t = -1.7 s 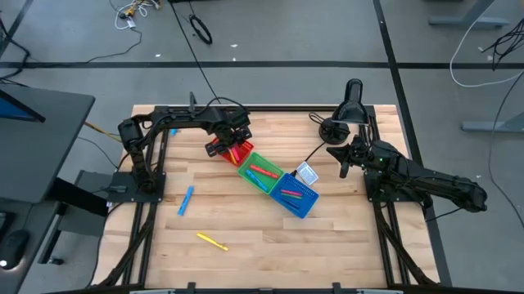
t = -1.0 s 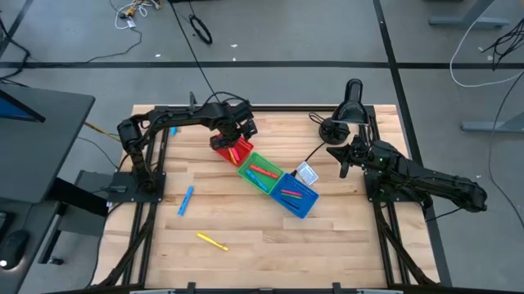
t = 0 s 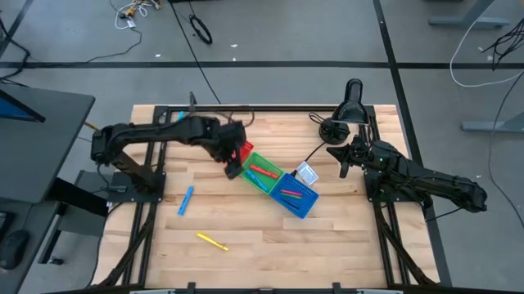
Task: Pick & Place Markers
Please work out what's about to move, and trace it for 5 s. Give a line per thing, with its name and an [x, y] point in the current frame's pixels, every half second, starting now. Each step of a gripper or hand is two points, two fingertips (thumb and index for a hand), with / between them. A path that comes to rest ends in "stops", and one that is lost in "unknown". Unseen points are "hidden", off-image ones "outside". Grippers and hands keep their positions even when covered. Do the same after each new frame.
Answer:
robot's left gripper: [231, 157]/[238, 168] [229, 185]/[233, 199] [221, 191]/[227, 204] [208, 192]/[223, 196] [199, 204]/[215, 199] [205, 208]/[219, 202] [202, 220]/[217, 213] [201, 233]/[216, 227] [211, 242]/[225, 237] [209, 248]/[223, 242] [212, 243]/[224, 239]

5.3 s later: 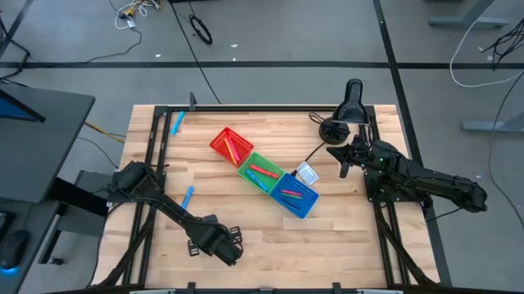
yellow marker: hidden hidden [216, 221] [217, 215] [220, 217] [221, 204] [222, 188] [223, 172] [227, 148] [232, 124] [233, 135]
robot's left gripper: [216, 242]/[222, 240] [220, 241]/[221, 240] [218, 233]/[219, 233] [219, 226]/[220, 226] [214, 224]/[215, 224] [209, 230]/[209, 231] [207, 207]/[207, 208] [214, 170]/[214, 171] [222, 144]/[222, 145] [226, 126]/[226, 128] [226, 129]/[226, 130]

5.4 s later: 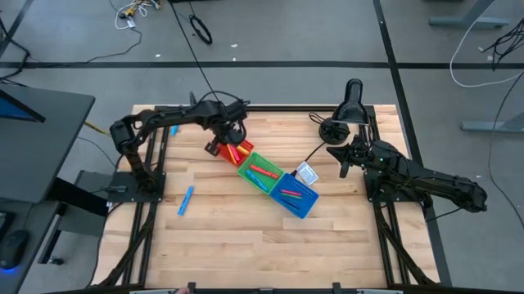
robot's left gripper: [229, 140]/[229, 141] [230, 144]/[229, 147] [232, 139]/[227, 148] [232, 130]/[229, 141] [214, 129]/[218, 139] [192, 139]/[202, 145] [173, 149]/[185, 154] [168, 165]/[180, 168] [174, 178]/[185, 182] [172, 191]/[183, 194] [176, 195]/[187, 198]

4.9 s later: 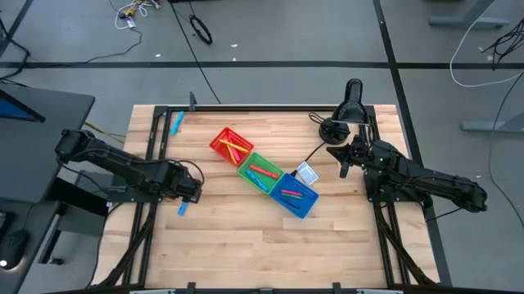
blue marker: [186, 200] [186, 200] [186, 200] [188, 200] [190, 193] [193, 188] [192, 186] [204, 179] hidden hidden hidden
robot's left gripper: [175, 195]/[186, 198] [180, 197]/[191, 201] [184, 200]/[192, 203] [189, 200]/[192, 202] [189, 191]/[192, 192] [194, 184]/[196, 187] [193, 187]/[193, 190] [205, 180]/[204, 184] [226, 170]/[224, 173] [248, 160]/[246, 163] [254, 161]/[252, 163]

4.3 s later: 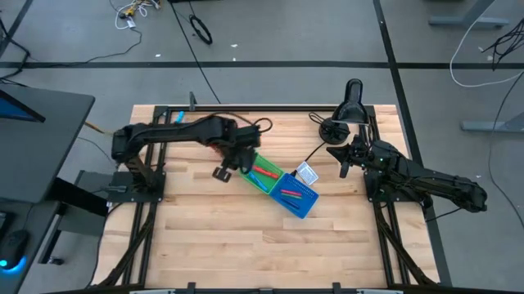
robot's left gripper: [239, 164]/[237, 167] [256, 158]/[254, 161] [256, 169]/[254, 172] [260, 175]/[258, 177] [261, 174]/[257, 179] [265, 167]/[257, 179] [261, 164]/[258, 178] [255, 165]/[261, 177] [241, 151]/[248, 163] [234, 128]/[243, 138] [213, 122]/[224, 128]

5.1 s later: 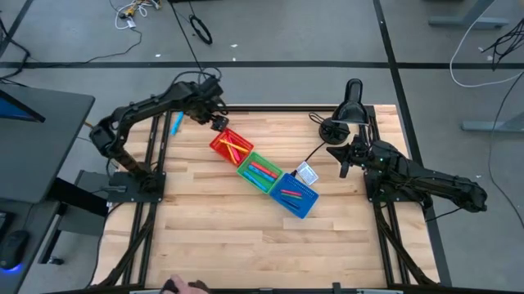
hand on the left: [201, 290]/[174, 277] [193, 289]/[166, 280] [184, 288]/[158, 283] [178, 285]/[151, 284] [179, 277]/[147, 278] [176, 279]/[143, 280] [179, 276]/[147, 277] [178, 273]/[146, 274] [180, 269]/[149, 269] [179, 272]/[150, 270] [176, 280]/[154, 275]
hand on the right: outside outside outside [146, 289]/[114, 271] [150, 270]/[120, 253] [146, 267]/[114, 252] [148, 266]/[116, 252] [150, 263]/[117, 249] [155, 259]/[125, 244] [160, 258]/[132, 242] [171, 259]/[145, 242]
robot's left gripper: [208, 122]/[220, 127] [185, 122]/[198, 125] [178, 117]/[192, 116] [180, 112]/[193, 110] [181, 114]/[194, 112] [179, 117]/[192, 114] [181, 114]/[194, 110] [181, 109]/[194, 106] [183, 107]/[196, 106] [181, 109]/[194, 109] [173, 116]/[186, 119]

